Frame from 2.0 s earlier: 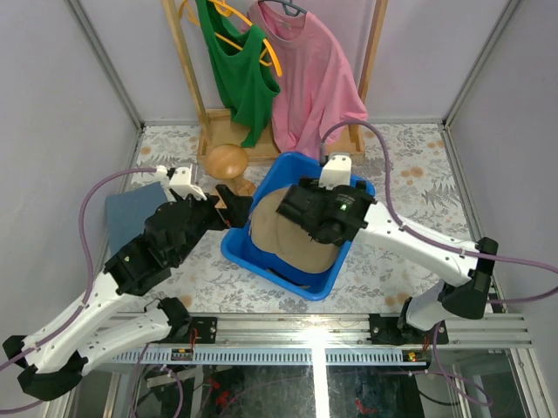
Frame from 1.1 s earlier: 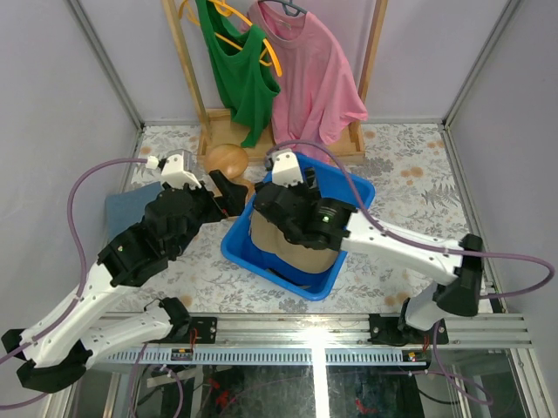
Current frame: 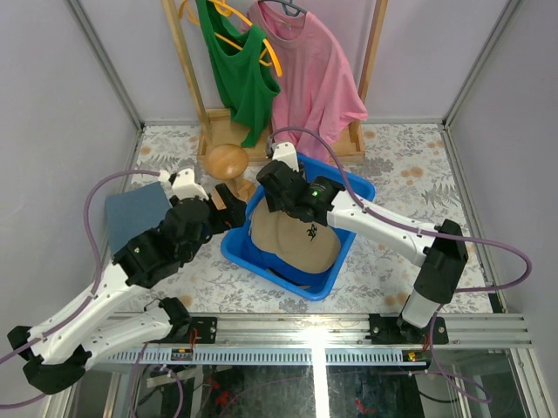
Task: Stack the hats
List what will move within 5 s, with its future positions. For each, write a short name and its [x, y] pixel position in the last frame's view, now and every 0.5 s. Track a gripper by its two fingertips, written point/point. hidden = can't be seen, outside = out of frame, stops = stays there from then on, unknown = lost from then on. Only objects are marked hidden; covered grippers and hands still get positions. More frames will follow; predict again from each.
tan cap: [295, 228] [295, 229] [296, 225] [294, 212] [290, 196] [287, 180] [269, 169] [249, 166] [238, 170] [232, 172] [233, 175]
black cap with white NY logo: hidden hidden [296, 232] [303, 235] [314, 241] [325, 246] [329, 248] stops
blue cap: [286, 246] [286, 246] [286, 246] [294, 250] [305, 255] [317, 260] [322, 261] stops
black cap with gold R logo: [286, 248] [286, 248] [286, 248] [293, 251] [305, 256] [316, 261] [321, 263] stops
blue plastic bin: [297, 226] [297, 226] [297, 226] [305, 230] [318, 235] [330, 240] [335, 243] stops
robot's left gripper: [218, 210]/[247, 204] [217, 230]/[245, 224] [221, 237]/[247, 231] [226, 243]/[245, 239] [241, 248]/[250, 247] [264, 251]/[269, 251] [267, 256]/[283, 258] [243, 244]/[261, 241] [217, 223]/[238, 215] [177, 195]/[204, 176] [170, 179]/[194, 159]
robot's right gripper: [276, 197]/[294, 191] [286, 198]/[291, 196] [293, 189]/[298, 188] [299, 180]/[305, 179] [300, 163]/[306, 162] [293, 141]/[298, 140] [267, 133]/[272, 131] [245, 125]/[250, 124] [229, 137]/[234, 135] [226, 139]/[231, 137] [226, 147]/[231, 146]

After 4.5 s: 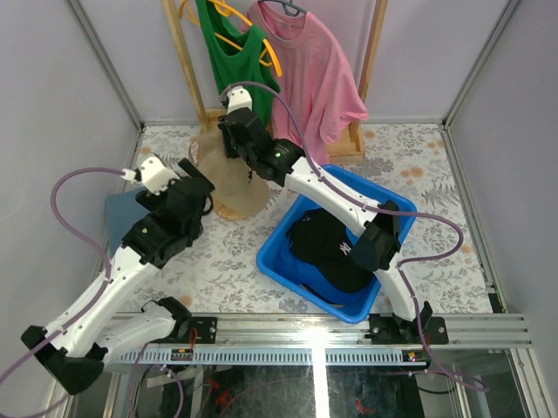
robot's left gripper: [175, 193]/[201, 174] [170, 179]/[194, 159] [173, 191]/[190, 169] [171, 185]/[184, 161] [181, 182]/[193, 160] [182, 182]/[194, 161] [181, 182]/[193, 161] [179, 183]/[191, 162] [170, 183]/[181, 160] [163, 179]/[174, 155] [182, 171]/[199, 150]
robot's right gripper: [226, 139]/[231, 137] [226, 148]/[231, 146] [228, 153]/[232, 151] [227, 157]/[231, 156] [224, 157]/[228, 156] [222, 158]/[229, 155] [221, 159]/[231, 154] [222, 158]/[232, 154] [223, 152]/[234, 147] [231, 157]/[242, 153] [282, 169]/[295, 165]

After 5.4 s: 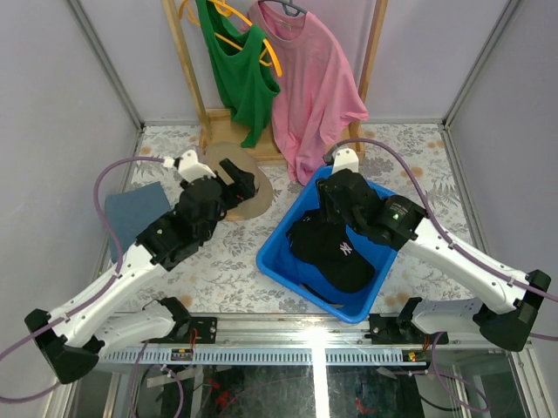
black cap with white NY logo: [330, 249] [330, 249] [330, 249] [331, 247] [333, 236] [335, 225] [324, 185] [281, 159] [246, 161] [241, 163] [240, 160]
robot's left gripper: [228, 186]/[254, 176] [252, 200]/[281, 196] [254, 201]/[282, 197] [254, 200]/[282, 196] [253, 199]/[281, 196] [247, 198]/[277, 193] [220, 167]/[251, 153] [182, 152]/[208, 131] [172, 152]/[194, 130] [181, 162]/[202, 143] [186, 159]/[205, 142]
robot's right gripper: [322, 204]/[338, 200] [332, 215]/[352, 212] [328, 213]/[346, 212] [329, 217]/[339, 216] [335, 215]/[340, 215] [338, 198]/[343, 198] [332, 158]/[337, 158] [284, 132]/[288, 132] [247, 136]/[251, 136] [241, 137]/[245, 137] [238, 135]/[242, 135]

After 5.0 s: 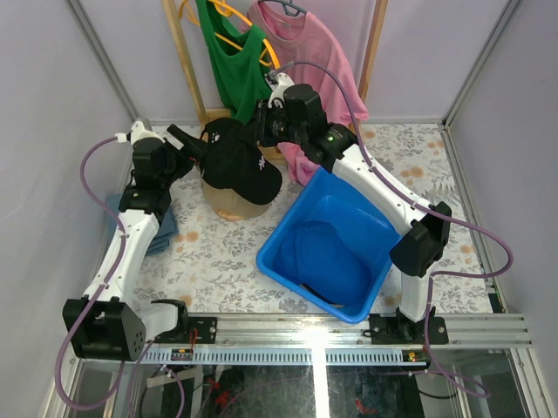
black cap with white NY logo: [240, 160] [240, 161] [239, 163] [238, 166] [239, 170] [239, 173] [236, 176] stops
blue cap: [323, 261] [323, 261] [323, 261] [323, 261] [323, 261] [323, 261] [323, 261] [323, 261] [324, 261] [328, 263] [345, 266]
black cap with gold R logo: [323, 263] [323, 263] [323, 263] [323, 263] [323, 263] [323, 263] [323, 263] [323, 263] [323, 263] [327, 264] [344, 265]
blue plastic bin: [337, 244] [337, 244] [337, 244] [337, 244] [337, 244] [337, 244] [337, 244] [337, 244] [337, 244] [342, 246] [366, 252]
robot's left gripper: [186, 159]/[204, 142] [190, 154]/[202, 142] [193, 150]/[200, 143] [194, 144]/[196, 142] [194, 146]/[196, 144] [194, 148]/[197, 146] [194, 150]/[198, 148] [195, 152]/[198, 149] [196, 150]/[200, 147] [195, 155]/[199, 153] [194, 159]/[198, 157]
robot's right gripper: [238, 135]/[242, 135] [238, 136]/[242, 135] [237, 139]/[241, 138] [237, 142]/[241, 142] [240, 148]/[244, 148] [241, 156]/[248, 156] [241, 171]/[254, 169] [253, 177]/[272, 174] [271, 209]/[276, 208] [285, 212]/[287, 211] [314, 207]/[317, 206]

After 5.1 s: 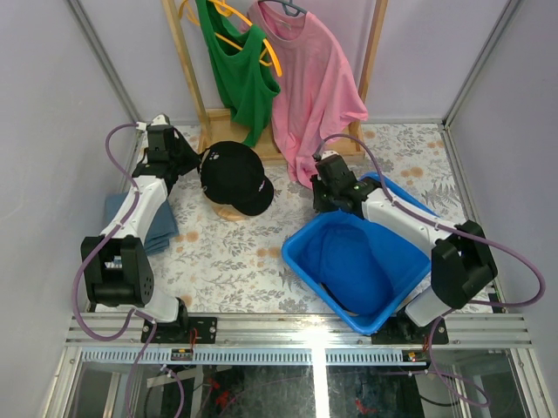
robot's left gripper: [194, 160]/[198, 157] [192, 161]/[201, 155] [191, 162]/[201, 156] [190, 163]/[199, 156] [188, 164]/[199, 156] [184, 166]/[198, 153] [181, 164]/[197, 148] [178, 169]/[198, 148] [176, 167]/[196, 145] [171, 163]/[190, 140] [172, 164]/[191, 141]
robot's right gripper: [315, 206]/[319, 206] [302, 194]/[312, 192] [268, 159]/[279, 157] [236, 166]/[247, 163] [235, 167]/[247, 164] [244, 157]/[257, 153] [278, 178]/[295, 172] [317, 215]/[338, 208] [325, 230]/[346, 222] [332, 235]/[350, 229] [334, 235]/[343, 232]

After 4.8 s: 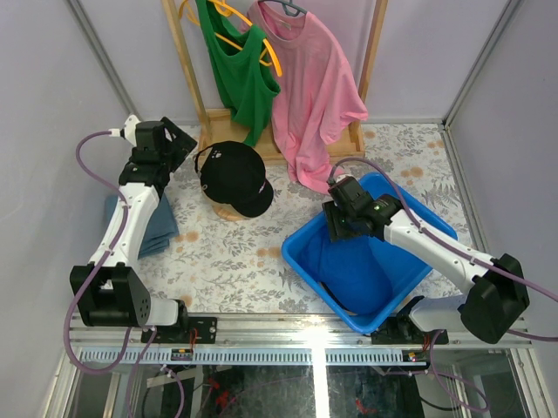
blue cap: [347, 266] [347, 264] [347, 261] [345, 249] [328, 215] [305, 180] [257, 158] [243, 156] [241, 155] stops
robot's left gripper: [171, 163]/[190, 140] [171, 165]/[190, 142] [171, 165]/[190, 141] [171, 165]/[190, 141] [172, 165]/[191, 141] [182, 158]/[199, 134] [197, 150]/[210, 126] [214, 146]/[215, 121] [220, 144]/[216, 119] [222, 148]/[214, 121] [226, 144]/[214, 117]
robot's right gripper: [332, 235]/[347, 232] [336, 234]/[342, 232] [344, 229]/[348, 228] [349, 216]/[352, 216] [349, 192]/[351, 191] [319, 149]/[321, 149] [268, 130]/[270, 129] [251, 127]/[252, 126] [249, 124]/[250, 123] [250, 119]/[250, 118] [250, 118]/[251, 118]

